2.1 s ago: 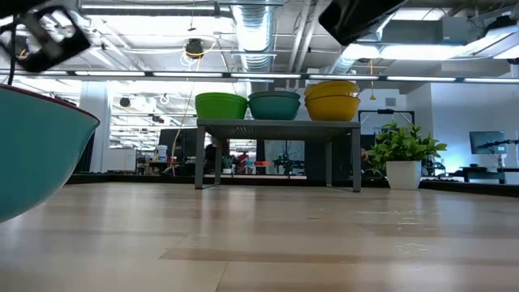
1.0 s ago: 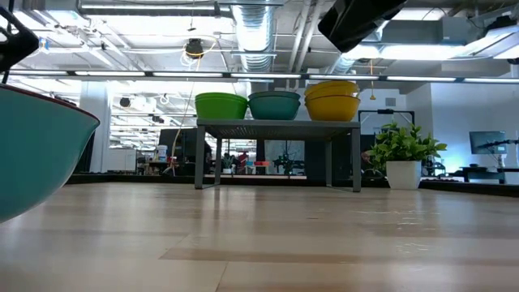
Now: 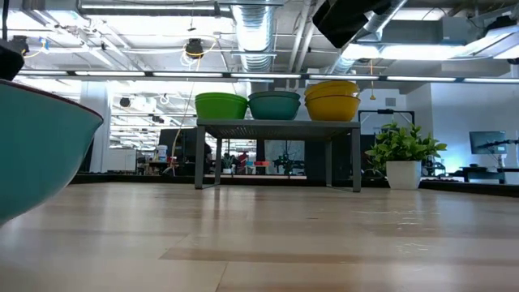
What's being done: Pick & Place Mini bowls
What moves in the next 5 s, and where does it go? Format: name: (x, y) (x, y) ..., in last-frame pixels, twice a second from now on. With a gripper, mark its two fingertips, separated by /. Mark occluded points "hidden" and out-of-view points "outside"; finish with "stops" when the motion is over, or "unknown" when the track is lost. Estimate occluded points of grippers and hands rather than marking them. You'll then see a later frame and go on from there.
teal mini bowl: (0, 156) (24, 154) (119, 161) (188, 152) (222, 101) (229, 120) (262, 74) (273, 42) (266, 56) (265, 63) (266, 75)
robot's left gripper: outside outside (52, 131)/(46, 129) (175, 120)/(174, 120) (209, 58)/(209, 58) (224, 79)/(224, 79) (279, 32)/(279, 32) (277, 18)/(277, 18) (269, 44)/(269, 44) (270, 48)/(270, 48) (272, 67)/(272, 67)
robot's right gripper: (329, 21)/(323, 29) (330, 22)/(323, 29) (330, 22)/(323, 29) (339, 32)/(332, 39) (368, 40)/(360, 46) (399, 37)/(388, 43) (415, 32)/(407, 37) (412, 44)/(405, 49) (406, 41)/(399, 47) (404, 39)/(397, 44) (390, 40)/(384, 45)

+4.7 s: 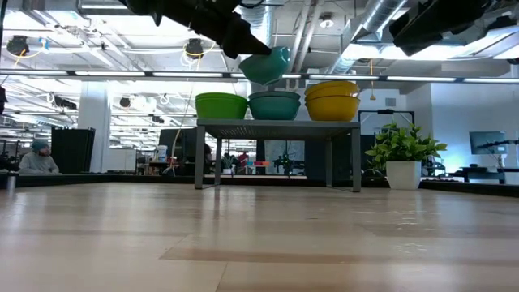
teal mini bowl: (264, 66) (267, 80) (269, 87) (272, 93) stops
robot's left gripper: (269, 50)/(269, 50) (272, 67)/(272, 67) (274, 80)/(274, 80) (273, 77)/(274, 79) (275, 66)/(278, 69) (257, 25)/(258, 25) (202, 16)/(202, 16) (156, 32)/(156, 32) (149, 31)/(149, 31) (142, 30)/(142, 30) (141, 35)/(140, 35)
robot's right gripper: (404, 38)/(396, 43) (382, 48)/(376, 52) (373, 57)/(368, 61) (373, 57)/(368, 60) (372, 54)/(366, 57) (358, 50)/(354, 52) (357, 51)/(356, 51) (396, 38)/(395, 38) (427, 22)/(427, 23) (422, 39)/(422, 39) (412, 68)/(412, 68)

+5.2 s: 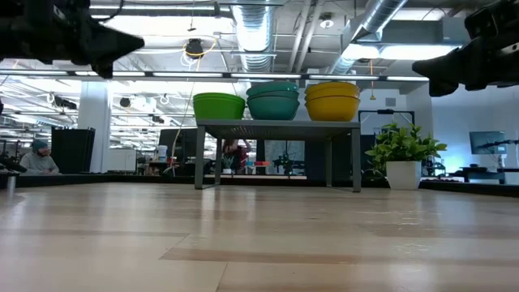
robot's left gripper: (144, 42)/(143, 41) (129, 49)/(128, 48) (132, 65)/(132, 65) (133, 65)/(132, 64) (133, 64)/(132, 63) stops

